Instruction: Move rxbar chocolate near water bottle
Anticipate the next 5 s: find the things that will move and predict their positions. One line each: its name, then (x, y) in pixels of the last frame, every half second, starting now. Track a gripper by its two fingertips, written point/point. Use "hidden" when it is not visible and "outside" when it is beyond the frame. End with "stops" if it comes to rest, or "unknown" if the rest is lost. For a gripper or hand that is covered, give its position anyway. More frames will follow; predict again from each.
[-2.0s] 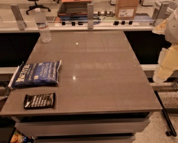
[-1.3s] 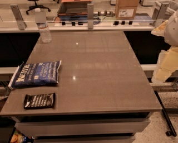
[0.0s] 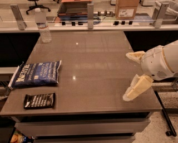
robot gripper: (126, 55)/(124, 99) (116, 61)/(113, 104) (107, 65)/(103, 108) (99, 69)/(96, 113) (93, 71)/(90, 116) (87, 71)/(84, 115) (80, 71)/(76, 115) (74, 76)/(69, 122) (66, 83)/(60, 121) (59, 88)/(54, 118) (55, 85)/(50, 121)

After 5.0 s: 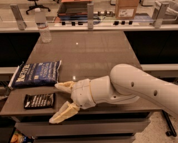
black rxbar chocolate bar: (39, 101) (39, 101) (39, 101) (39, 101) (39, 101) (39, 102) (39, 104) (41, 103) (45, 101) (52, 95) (62, 87)
robot gripper: (55, 85)/(50, 121) (50, 84)/(46, 119) (45, 88)/(42, 111) (46, 85)/(42, 115) (46, 85)/(42, 116) (44, 89)/(41, 113) (43, 96)/(41, 111) (44, 95)/(42, 110) (48, 93)/(45, 108) (56, 87)/(53, 102) (66, 79)/(62, 93)

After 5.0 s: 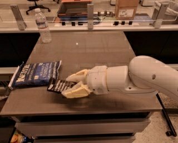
black rxbar chocolate bar: (62, 87) (75, 72) (80, 62) (81, 54) (83, 46) (79, 39) (73, 36) (69, 40) (66, 42) (62, 43) (61, 43)
robot gripper: (66, 79)/(62, 93) (79, 66)/(73, 78) (85, 56)/(78, 66) (86, 48)/(79, 58) (88, 40)/(81, 49) (84, 34)/(78, 42) (78, 31)/(71, 39) (73, 35)/(68, 41) (70, 38)/(64, 44) (66, 38)/(61, 44) (64, 38)/(59, 44)

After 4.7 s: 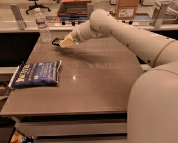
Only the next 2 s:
black rxbar chocolate bar: (61, 43) (61, 42) (60, 42) (61, 43) (63, 47)
robot gripper: (65, 38)/(60, 44) (64, 37)/(59, 43) (64, 37)/(58, 43) (63, 37)/(57, 44) (61, 39)/(54, 49)

